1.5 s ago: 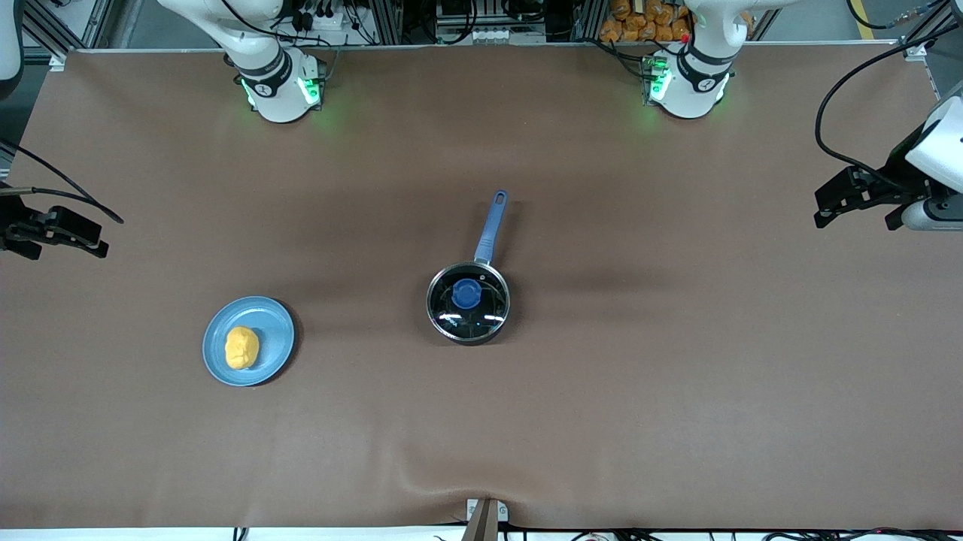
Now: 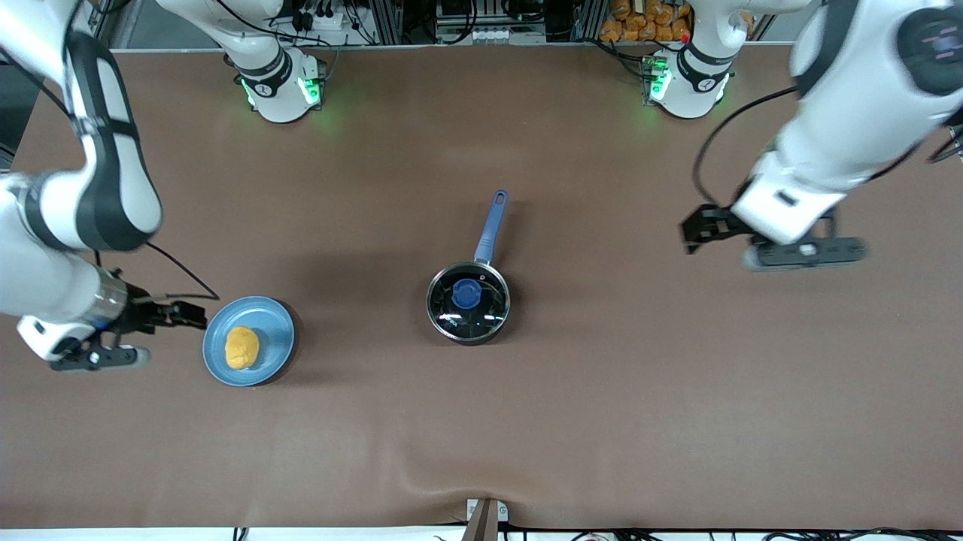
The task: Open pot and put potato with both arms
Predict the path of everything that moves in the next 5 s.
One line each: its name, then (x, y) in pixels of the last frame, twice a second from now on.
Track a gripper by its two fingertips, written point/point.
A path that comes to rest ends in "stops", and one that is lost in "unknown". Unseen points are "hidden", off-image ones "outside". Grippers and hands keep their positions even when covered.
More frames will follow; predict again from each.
yellow potato: (241, 347) (241, 347) (241, 347) (240, 348) (239, 350) (238, 352) (240, 355) (259, 351) (299, 339) (372, 321) (441, 316)
glass lid with blue knob: (468, 302) (468, 302) (468, 302) (468, 302) (468, 302) (468, 302) (468, 302) (470, 304) (482, 306) (542, 298) (621, 299)
robot's left gripper: (687, 250)/(745, 247) (564, 269)/(617, 268) (484, 275)/(531, 277) (453, 277)/(497, 280) (445, 285)/(488, 288) (448, 288)/(489, 290) (446, 289)/(485, 290) (453, 293)/(476, 293) (454, 295)/(479, 294) (522, 286)/(544, 284) (611, 284)/(632, 284)
robot's right gripper: (158, 331)/(205, 326) (196, 349)/(237, 346) (213, 354)/(252, 351) (221, 352)/(257, 350) (231, 353)/(252, 351) (229, 356)/(250, 355) (232, 358)/(254, 356) (250, 356)/(273, 356) (286, 344)/(310, 345) (360, 324)/(385, 325) (437, 314)/(461, 314)

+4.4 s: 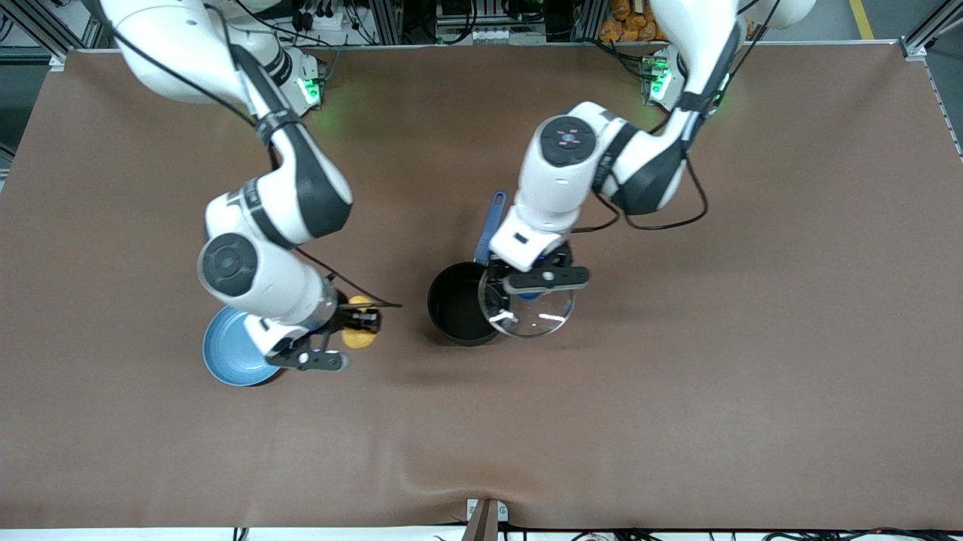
yellow potato: (358, 322) (427, 317) hidden hidden hidden hidden hidden (468, 317) stops
glass lid with blue knob: (527, 298) (605, 299) (659, 301) (677, 304) stops
robot's left gripper: (507, 286)/(531, 284) (596, 283)/(617, 283) (648, 289)/(669, 290) (666, 292)/(687, 294) (669, 298)/(689, 299) (664, 299)/(702, 302) (682, 299)/(726, 302) (755, 262)/(810, 262) (793, 233)/(854, 231) (837, 217)/(898, 213) (833, 215)/(893, 212)
robot's right gripper: (348, 327)/(372, 328) (423, 316)/(448, 316) (454, 316)/(478, 315) (456, 320)/(479, 319) (462, 317)/(483, 316) (457, 318)/(484, 318) (446, 324)/(486, 323) (404, 326)/(449, 329) (285, 331)/(336, 337) (148, 316)/(203, 318) (88, 278)/(146, 280)

